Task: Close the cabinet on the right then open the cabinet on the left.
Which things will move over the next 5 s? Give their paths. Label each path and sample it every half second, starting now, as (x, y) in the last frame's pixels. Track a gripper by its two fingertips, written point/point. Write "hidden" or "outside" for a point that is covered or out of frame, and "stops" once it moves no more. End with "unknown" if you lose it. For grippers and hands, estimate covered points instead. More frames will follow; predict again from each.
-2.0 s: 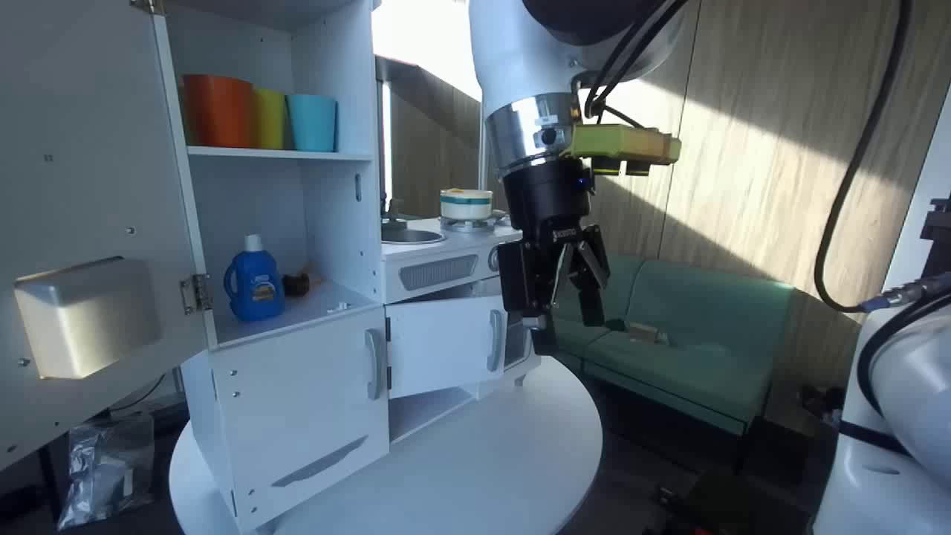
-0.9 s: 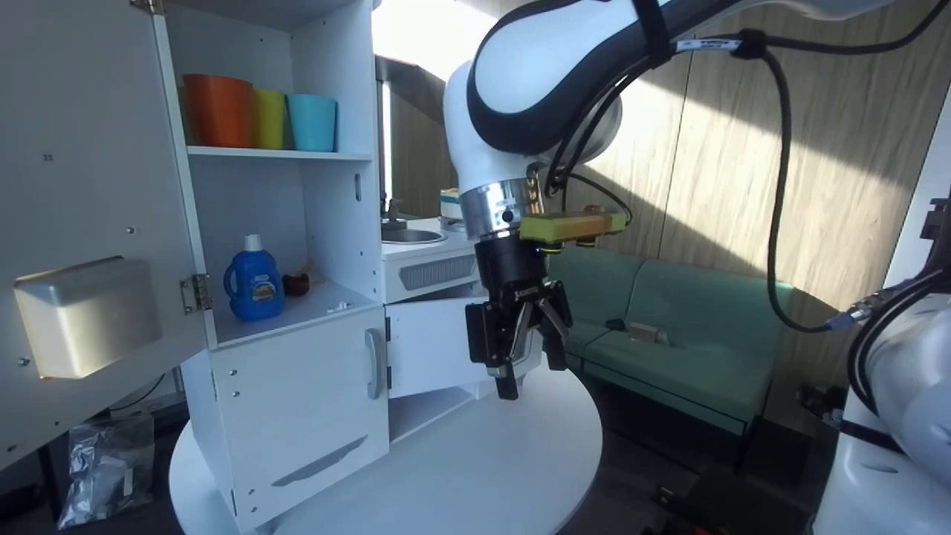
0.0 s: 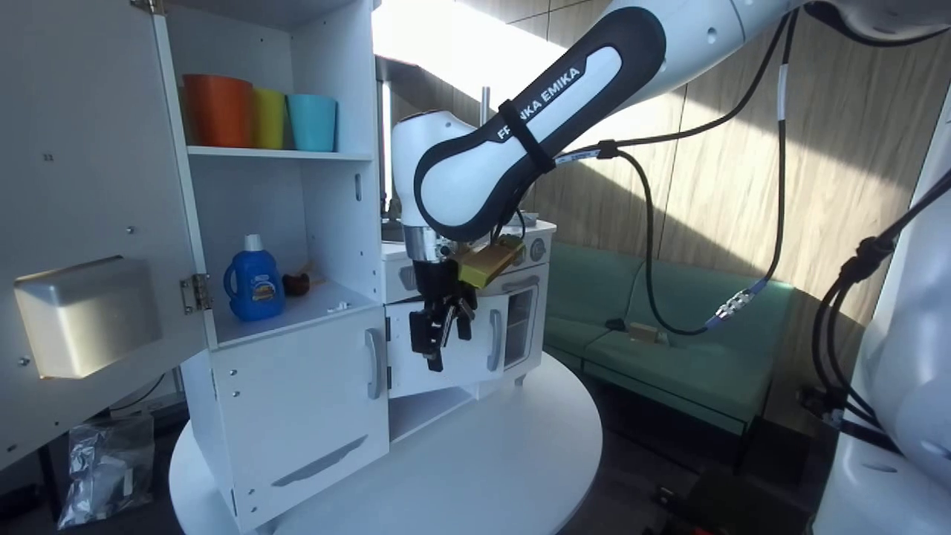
gripper: (465, 338)/(439, 368) (423, 337)/(402, 366) (394, 335)/(372, 365) (378, 339)/(355, 368) (378, 339)/(356, 366) (384, 341)/(373, 364) (382, 352)/(381, 367) (393, 354)/(385, 366) (425, 315)/(407, 338) (410, 313)/(390, 339) (382, 318)/(362, 345)

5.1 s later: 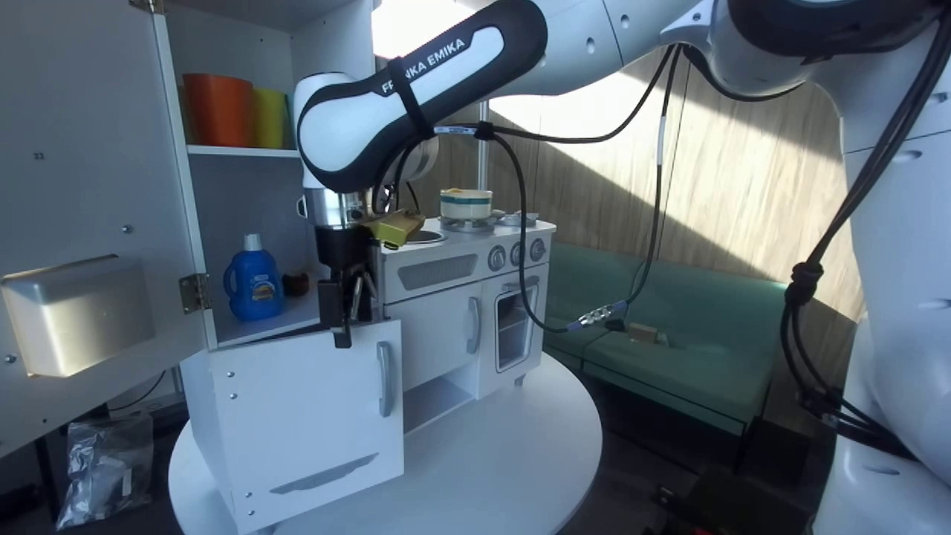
white cabinet door with grey handle and wing emblem: (314, 418) (314, 418) (312, 416) (312, 416) (311, 415) (311, 415) (311, 415) (313, 420) (314, 433) (277, 467) (231, 491)
gripper: (366, 319)/(347, 344) (330, 333)/(315, 354) (353, 334)/(335, 358) (380, 312)/(363, 336) (399, 311)/(388, 342) (398, 313)/(388, 347) (384, 315)/(373, 350) (354, 330)/(340, 364) (347, 353)/(331, 385) (315, 386)/(301, 423) (248, 413)/(234, 459)

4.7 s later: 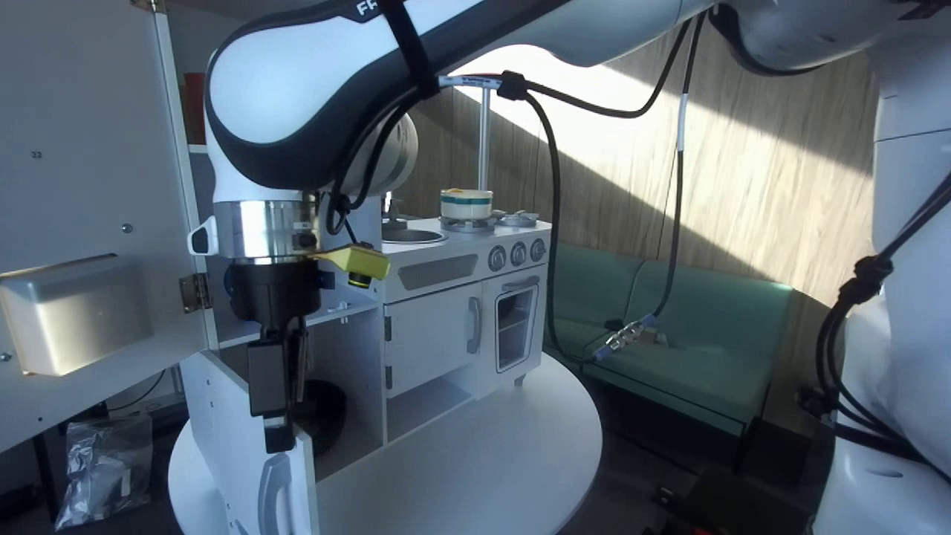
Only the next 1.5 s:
white cabinet door with grey handle and wing emblem: (260, 480) (216, 496) (169, 506) (128, 507)
gripper: (297, 403)/(284, 443) (241, 409)/(228, 450) (251, 364)/(236, 385) (349, 337)/(330, 349)

